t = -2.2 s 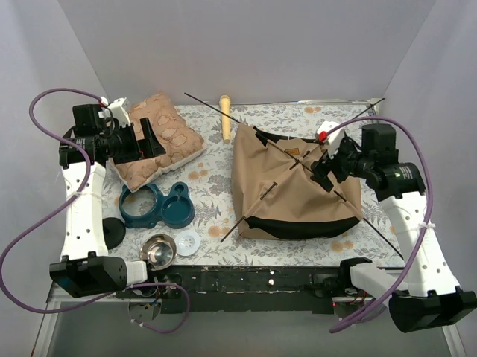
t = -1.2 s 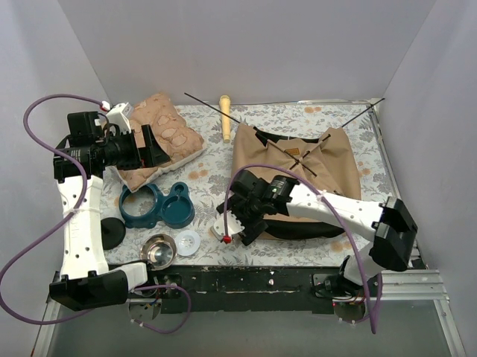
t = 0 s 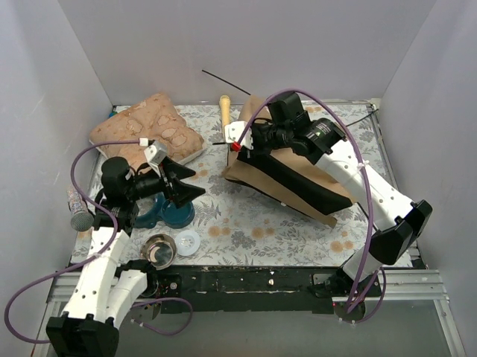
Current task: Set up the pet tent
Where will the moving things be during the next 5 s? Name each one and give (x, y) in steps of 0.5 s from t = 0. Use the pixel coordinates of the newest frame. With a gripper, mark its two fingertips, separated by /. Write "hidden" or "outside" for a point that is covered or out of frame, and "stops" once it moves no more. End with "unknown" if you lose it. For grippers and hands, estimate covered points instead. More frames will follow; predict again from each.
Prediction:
tan and black pet tent with poles: (287, 162) (280, 163) (275, 164) (273, 164) (271, 166) (263, 182) (260, 184) (259, 184) (258, 184) (257, 185) (255, 189)
robot's left gripper: (194, 172)/(204, 188) (199, 159)/(208, 170) (202, 163)/(206, 168) (199, 159)/(207, 169) (202, 159)/(203, 160) (193, 167)/(194, 168) (190, 172)/(191, 174) stops
robot's right gripper: (239, 144)/(239, 144) (226, 135)/(226, 135) (220, 132)/(220, 132) (216, 129)/(216, 129) (217, 128)/(217, 128) (222, 159)/(220, 147) (209, 168)/(207, 154) (184, 172)/(182, 161) (180, 163)/(180, 163) (192, 153)/(192, 153) (206, 156)/(206, 156)

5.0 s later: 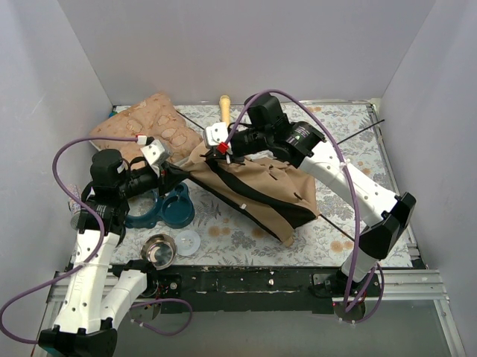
tan and black pet tent with poles: (255, 189) (254, 189) (253, 190) (253, 190) (251, 190) (250, 190) (249, 189) (246, 187) (243, 184) stops
robot's left gripper: (188, 171)/(189, 173) (190, 172)/(191, 173) (190, 174)/(191, 175) (190, 173)/(191, 174) (187, 177)/(188, 179) (187, 177)/(188, 178) (185, 178)/(186, 180) (177, 177)/(178, 178) (171, 181)/(172, 182) (169, 188)/(170, 190) (170, 189)/(171, 190)
robot's right gripper: (206, 156)/(206, 156) (202, 162)/(202, 162) (201, 166)/(201, 166) (198, 168)/(198, 168) (203, 175)/(200, 165) (215, 166)/(214, 157) (200, 173)/(199, 170) (192, 174)/(192, 174) (235, 155)/(237, 149) (227, 163)/(228, 157) (217, 173)/(216, 166)

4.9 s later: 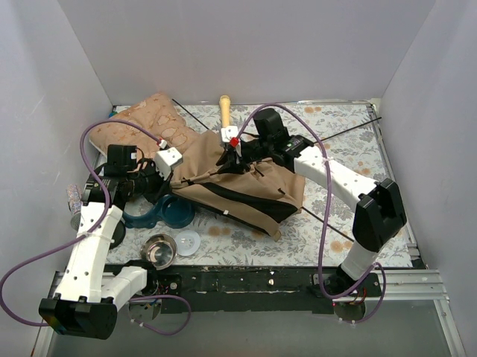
tan and black pet tent with poles: (240, 183) (240, 183) (239, 184) (240, 187) (240, 190) (242, 191) stops
robot's left gripper: (170, 189)/(171, 190) (170, 188)/(171, 189) (169, 186)/(171, 188) (165, 183)/(172, 190) (158, 170)/(179, 187) (165, 157)/(187, 169) (181, 137)/(199, 147) (217, 185)/(221, 187) (221, 189)/(225, 192) (222, 196)/(224, 198) (219, 204)/(220, 205)
robot's right gripper: (216, 172)/(216, 165) (217, 178)/(215, 170) (213, 171)/(213, 171) (210, 176)/(210, 176) (208, 183)/(208, 183) (235, 171)/(238, 154) (290, 155)/(301, 152) (263, 169)/(270, 164) (257, 176)/(265, 172) (253, 179)/(261, 177) (257, 184)/(261, 182)

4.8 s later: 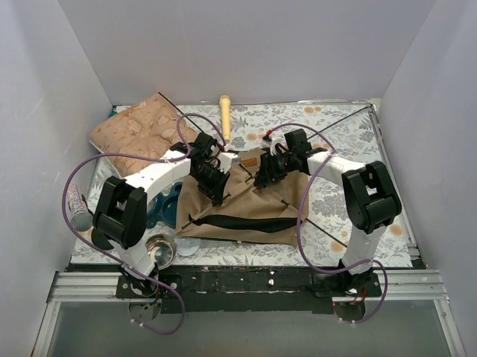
tan and black pet tent with poles: (242, 194) (241, 196) (251, 193) (245, 196) (243, 195) (249, 176) (281, 117) (316, 94) (310, 104) (288, 117) (273, 119)
robot's left gripper: (220, 203)/(221, 204) (216, 207)/(217, 208) (218, 205)/(220, 206) (216, 209)/(217, 210) (215, 210)/(216, 210) (217, 198)/(218, 199) (224, 171)/(225, 173) (233, 139)/(246, 161) (229, 104)/(245, 134) (246, 42)/(253, 80) (244, 7)/(243, 58)
robot's right gripper: (255, 183)/(261, 181) (264, 182)/(264, 182) (278, 171)/(278, 171) (306, 152)/(318, 152) (295, 155)/(305, 158) (306, 124)/(306, 124) (340, 39)/(340, 39) (370, 14)/(370, 14) (332, 64)/(332, 64) (302, 89)/(302, 89) (276, 109)/(276, 109)

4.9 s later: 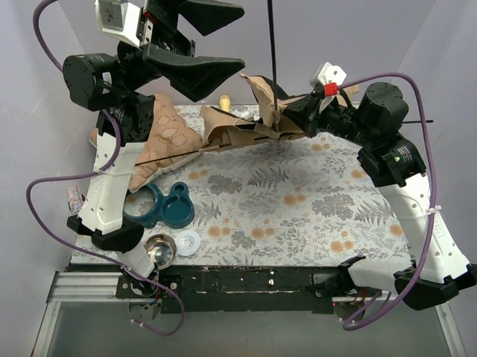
tan and black pet tent with poles: (273, 119) (271, 120) (269, 123) (267, 131) (266, 157) (275, 177) (289, 188) (309, 195) (322, 200) (335, 202) (339, 200)
cream toy microphone: (225, 118) (225, 118) (225, 118) hidden (225, 118) (225, 118) (225, 118) (225, 118) (225, 118) (239, 113) (244, 110)
robot's left gripper: (243, 7)/(243, 58) (241, 10)/(238, 44) (251, 29)/(249, 47) (264, 75)/(264, 77) (259, 104)/(259, 105) (254, 151)/(254, 151) (260, 175)/(260, 175) (250, 200)/(250, 201) (246, 209)/(247, 210) stops
robot's right gripper: (279, 107)/(279, 107) (270, 116)/(270, 116) (266, 124)/(266, 124) (263, 141)/(263, 141) (260, 162)/(260, 162) (261, 184)/(261, 184) (256, 201)/(256, 201) (264, 213)/(265, 193) (262, 199)/(269, 182) (273, 201)/(283, 190) (276, 187)/(276, 187)

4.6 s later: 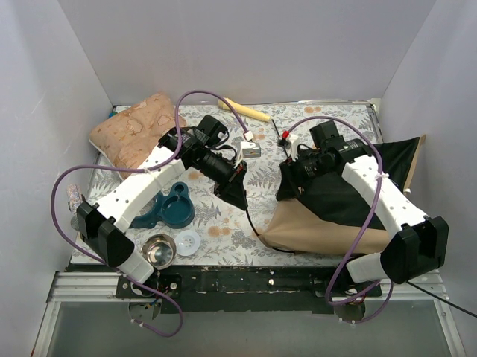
tan and black pet tent with poles: (339, 202) (339, 199) (339, 196) (339, 193) (337, 190) (335, 190) (334, 189) (331, 189) (310, 184) (309, 175) (305, 170)
cream toy microphone: (244, 111) (243, 110) (242, 110) (241, 109) (240, 109) (239, 109) (240, 107) (240, 106) (236, 102) stops
robot's left gripper: (246, 208)/(246, 209) (252, 205)/(252, 206) (261, 202)/(261, 203) (263, 190)/(262, 190) (284, 157)/(284, 157) (293, 151)/(293, 151) (273, 187)/(273, 188) (264, 199)/(264, 199) (261, 209)/(261, 208) (201, 131)/(204, 132) (181, 138)/(186, 160)
robot's right gripper: (276, 197)/(283, 190) (274, 182)/(274, 182) (264, 174)/(264, 174) (264, 173)/(264, 173) (265, 165)/(265, 165) (264, 164)/(264, 164) (262, 166)/(262, 166) (261, 169)/(261, 169) (261, 163)/(261, 163) (270, 144)/(270, 144) (274, 122)/(274, 122)

